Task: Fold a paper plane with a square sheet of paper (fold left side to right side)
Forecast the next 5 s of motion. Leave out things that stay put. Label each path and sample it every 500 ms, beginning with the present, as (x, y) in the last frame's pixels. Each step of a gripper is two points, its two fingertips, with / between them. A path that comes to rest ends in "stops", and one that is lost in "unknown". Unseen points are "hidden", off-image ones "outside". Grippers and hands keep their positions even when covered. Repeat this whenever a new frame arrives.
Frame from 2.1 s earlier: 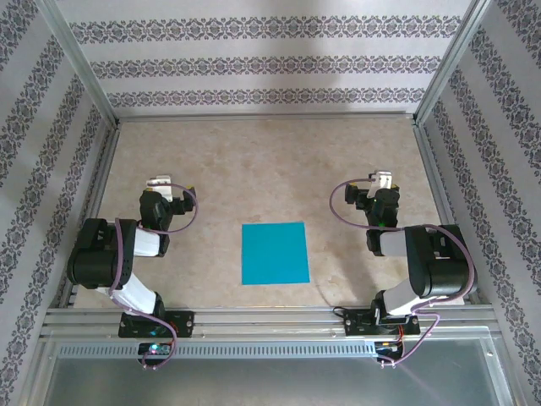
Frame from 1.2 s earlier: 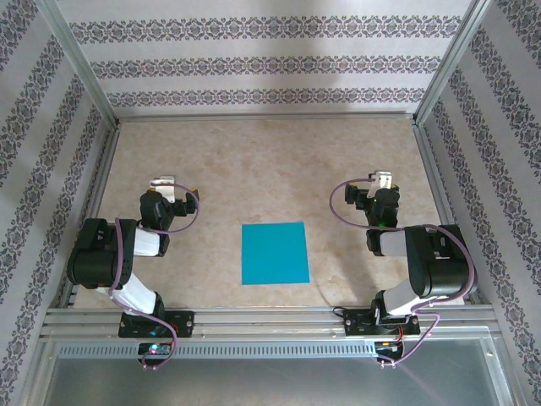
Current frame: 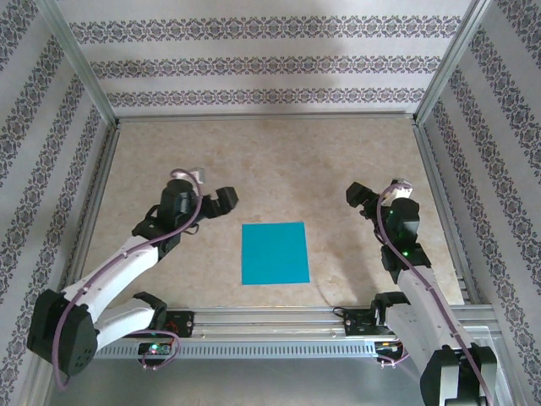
turquoise paper sheet: (275, 253) (275, 253) (276, 251) (279, 241) (281, 235) (281, 235) (281, 235) (281, 235) (284, 229) (289, 221) (292, 212)
robot's left gripper: (210, 198)/(234, 193) (269, 238)/(294, 238) (274, 246)/(300, 245) (280, 230)/(305, 231) (275, 220)/(300, 221) (256, 246)/(280, 243) (260, 248)/(282, 245) (259, 249)/(282, 245) (261, 248)/(283, 243) (263, 245)/(284, 240) (240, 217)/(257, 210)
robot's right gripper: (354, 184)/(376, 195) (342, 189)/(361, 204) (343, 194)/(363, 209) (345, 197)/(366, 210) (326, 207)/(349, 215) (295, 210)/(321, 210) (289, 212)/(314, 211) (286, 216)/(311, 214) (283, 223)/(303, 220) (284, 225)/(293, 224) (297, 201)/(304, 202)

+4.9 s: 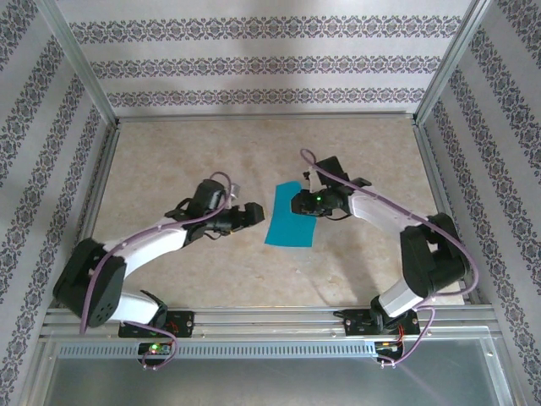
turquoise paper sheet: (292, 215) (291, 201) (289, 187) (287, 191) (286, 195) (278, 210) (271, 224) (269, 229) (272, 228) (276, 228) (279, 228)
robot's left gripper: (245, 224)/(265, 217) (250, 192)/(256, 192) (262, 176)/(262, 180) (263, 180)/(263, 180) (264, 196)/(264, 196) (253, 226)/(254, 226) (249, 228)/(249, 228) (247, 226)/(253, 225) (260, 219)/(270, 215) (270, 222)/(276, 219) (274, 221)/(274, 221)
robot's right gripper: (293, 209)/(300, 210) (304, 180)/(308, 181) (290, 180)/(290, 178) (293, 167)/(295, 165) (313, 173)/(331, 176) (303, 206)/(315, 210) (293, 225)/(295, 225) (294, 227)/(295, 227) (292, 226)/(294, 227) (292, 226)/(293, 227) (290, 221)/(294, 222)

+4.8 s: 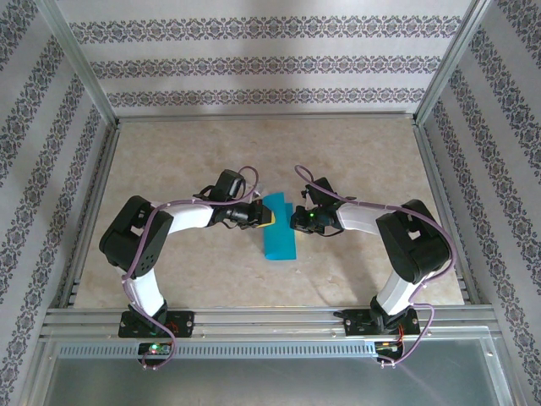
robot's left gripper: (274, 221)/(275, 221) (275, 222)/(275, 222) (275, 222)/(276, 222) (272, 221)/(275, 220) (258, 220)/(269, 218) (262, 231)/(274, 228) stops
robot's right gripper: (292, 226)/(293, 226) (296, 209)/(304, 212) (281, 214)/(288, 220) (285, 219)/(285, 220) (290, 221)/(290, 221) (291, 224)/(291, 224) (291, 224)/(291, 224) (299, 215)/(308, 217) (309, 213)/(318, 216) stops

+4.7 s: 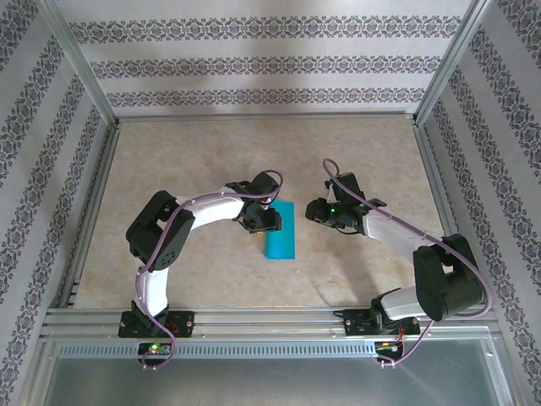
robot's left gripper: (265, 231)/(277, 230) (265, 231)/(277, 230) (265, 231)/(277, 230) (265, 231)/(277, 230) (264, 231)/(278, 230) (262, 221)/(271, 220) (277, 229)/(279, 228) (269, 234)/(270, 233) (258, 233)/(259, 233) (271, 228)/(272, 227) (274, 233)/(274, 233)
robot's right gripper: (308, 213)/(317, 216) (306, 215)/(313, 217) (289, 225)/(289, 225) (289, 230)/(290, 230) stops

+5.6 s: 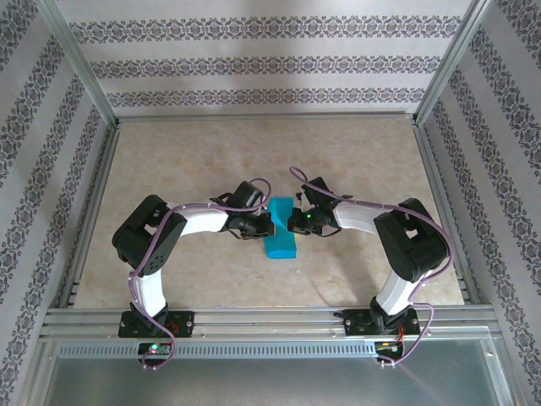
robot's left gripper: (273, 234)/(273, 234) (273, 234)/(273, 234) (273, 234)/(274, 234) (272, 239)/(272, 239) (268, 250)/(269, 250) (265, 260)/(266, 260) (265, 247)/(266, 247) (272, 239)/(272, 239) stops
robot's right gripper: (289, 229)/(290, 229) (278, 221)/(279, 221) (274, 219)/(274, 220) (275, 220)/(275, 220) (275, 220)/(275, 221) (275, 220)/(275, 221) (275, 220)/(275, 221) (275, 220)/(275, 221) (275, 220)/(275, 220) (280, 214)/(280, 214) (280, 242)/(280, 242)

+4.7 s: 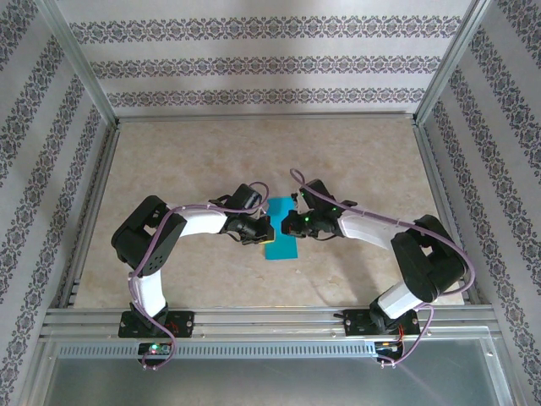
robot's left gripper: (273, 240)/(273, 240) (273, 240)/(274, 240) (273, 231)/(273, 231) (273, 229)/(273, 229) (272, 227)/(272, 227) (267, 214)/(268, 214) (263, 204)/(263, 204) (267, 206)/(267, 205) (276, 205)/(276, 205) (273, 207)/(273, 206) (271, 193)/(271, 193)
robot's right gripper: (282, 230)/(282, 231) (281, 245)/(282, 245) (282, 245)/(282, 245) (282, 245)/(283, 245) (282, 245)/(283, 245) (282, 242)/(282, 242) (282, 241)/(282, 241) stops

